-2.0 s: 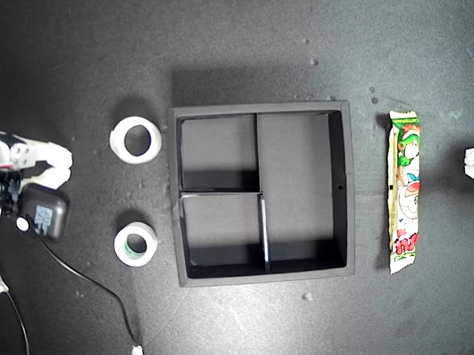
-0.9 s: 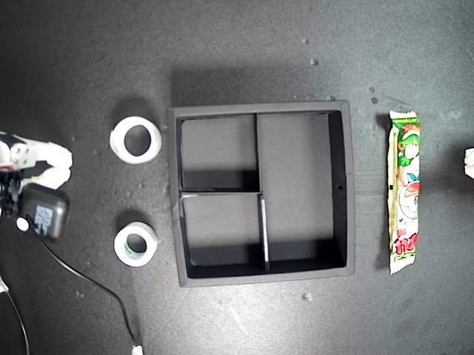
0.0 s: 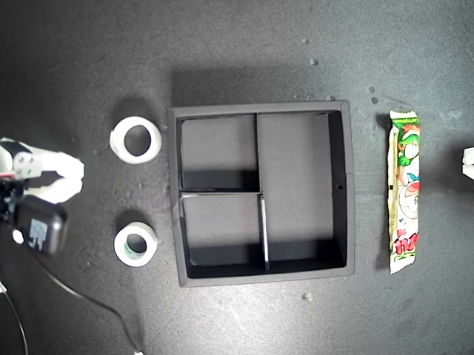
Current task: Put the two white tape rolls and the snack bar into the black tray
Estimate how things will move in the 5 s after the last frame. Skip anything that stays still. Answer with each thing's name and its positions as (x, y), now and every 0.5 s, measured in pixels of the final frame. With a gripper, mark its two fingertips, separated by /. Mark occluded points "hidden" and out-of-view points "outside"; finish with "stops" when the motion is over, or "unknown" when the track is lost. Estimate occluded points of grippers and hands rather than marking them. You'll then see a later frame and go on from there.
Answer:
white tape roll: (136, 140) (136, 140) (136, 140) (136, 140) (136, 140) (135, 139) (133, 134) (126, 138) (143, 158) (199, 167) (220, 169)
colourful wrapped snack bar: (404, 192) (404, 192) (404, 192) (404, 192) (404, 192) (404, 192) (404, 192) (403, 194) (417, 206) (353, 232) (301, 233)
robot's left gripper: (79, 187)/(79, 186) (111, 179)/(112, 175) (104, 184)/(109, 170) (114, 172)/(124, 154) (118, 172)/(129, 154) (122, 161)/(130, 148) (127, 155)/(128, 153) (121, 159)/(122, 158) (135, 176)/(136, 175) (187, 189)/(189, 187) (199, 190)/(201, 189)
robot's right gripper: (469, 170)/(469, 170) (459, 159)/(459, 158) (458, 167)/(458, 156) (446, 205)/(432, 184) (451, 218)/(433, 196) (447, 211)/(428, 186) (423, 201)/(401, 179) (410, 201)/(395, 188) (426, 213)/(416, 205) (364, 242)/(352, 238) (296, 230)/(284, 225)

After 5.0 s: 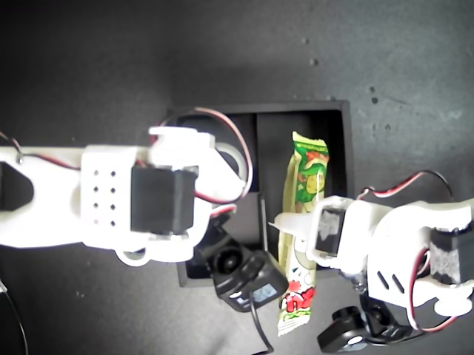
white tape roll with green core: (136, 244) (136, 244) (136, 244) (136, 244) (136, 244) (138, 244) (140, 242) (138, 234) (136, 226) (137, 224) (144, 217)
colourful wrapped snack bar: (301, 233) (275, 210) (291, 201) stops
robot's left gripper: (199, 190)/(201, 189) (194, 190)/(206, 178) (170, 189)/(184, 176) (86, 270)/(98, 259) (113, 294)/(124, 283) (122, 270)/(132, 259) (127, 265)/(137, 253) (117, 259)/(127, 246) (121, 263)/(131, 252) (125, 245)/(135, 232) (137, 241)/(138, 239)
robot's right gripper: (296, 230)/(284, 225) (319, 229)/(286, 217) (353, 231)/(320, 216) outside (455, 198)/(455, 198) (473, 196)/(473, 195) (473, 199)/(473, 199) (473, 201)/(473, 201) (473, 201)/(473, 201) outside outside

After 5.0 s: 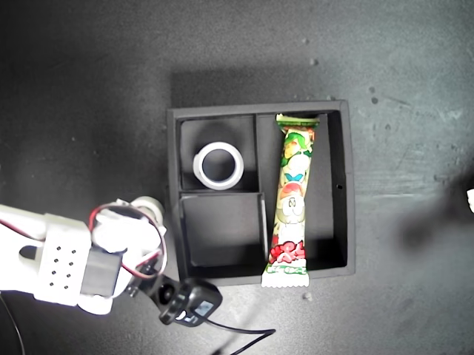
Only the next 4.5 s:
white tape roll with green core: (144, 217) (173, 257) (195, 275) (206, 263) (217, 250) (222, 244) (218, 247) stops
robot's left gripper: (137, 241)/(138, 239) (134, 286)/(136, 284) (211, 300)/(213, 299) (205, 268)/(207, 267) (201, 266)/(209, 258) (201, 267)/(215, 254) (195, 270)/(213, 252) (104, 216)/(104, 215) (73, 173)/(73, 173) (62, 168)/(62, 167)
robot's right gripper: outside outside (473, 205)/(473, 205) (471, 173)/(472, 173) (472, 172)/(472, 171) (472, 171)/(472, 171) (472, 171)/(472, 171) (472, 171)/(472, 171) (472, 169)/(472, 168) (472, 166)/(472, 166)

